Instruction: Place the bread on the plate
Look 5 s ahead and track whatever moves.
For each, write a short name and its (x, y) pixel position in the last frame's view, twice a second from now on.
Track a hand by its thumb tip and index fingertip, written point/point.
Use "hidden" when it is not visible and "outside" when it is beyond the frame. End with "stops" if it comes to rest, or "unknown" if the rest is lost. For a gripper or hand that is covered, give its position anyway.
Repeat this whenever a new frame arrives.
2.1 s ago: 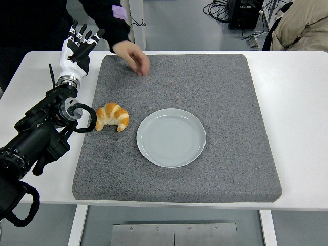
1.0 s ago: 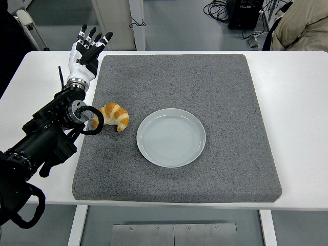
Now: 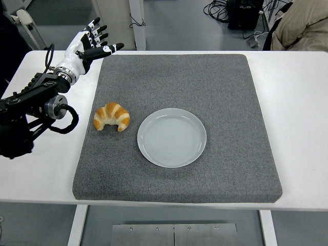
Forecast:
croissant: (111, 116) (111, 116) (111, 116) (111, 116) (111, 116) (111, 116) (112, 116) (113, 115) (112, 107) (106, 75) (115, 51)
left robot hand: (123, 45)/(99, 19) (132, 71)/(123, 24) (120, 100)/(127, 54) (114, 115)/(130, 71) (110, 126)/(128, 84) (113, 127)/(130, 89) (113, 127)/(130, 95) (116, 128)/(131, 102) (116, 114)/(128, 97) (111, 84)/(124, 66) (119, 60)/(134, 42)

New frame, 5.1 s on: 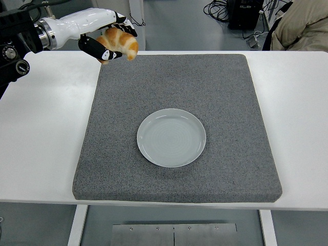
croissant: (117, 45) (159, 58) (178, 76) (177, 99) (176, 116) (173, 126) (172, 131) stops
left robot hand: (121, 54)/(136, 35) (162, 68)/(180, 50) (180, 86)/(200, 69) (178, 108)/(198, 94) (177, 125)/(196, 111) (175, 134)/(193, 121) (174, 139)/(191, 126) (174, 140)/(190, 128) (171, 144)/(193, 121) (173, 143)/(200, 103) (175, 118)/(188, 71)

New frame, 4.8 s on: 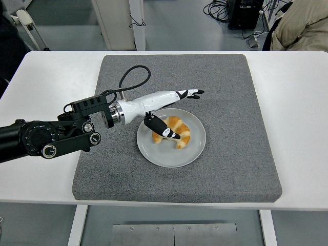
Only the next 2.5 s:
left robot hand: (180, 137)/(203, 92) (169, 92)/(167, 44) (148, 62)/(126, 24) (110, 42)/(78, 21) (95, 41)/(62, 28) (92, 31)/(62, 21)

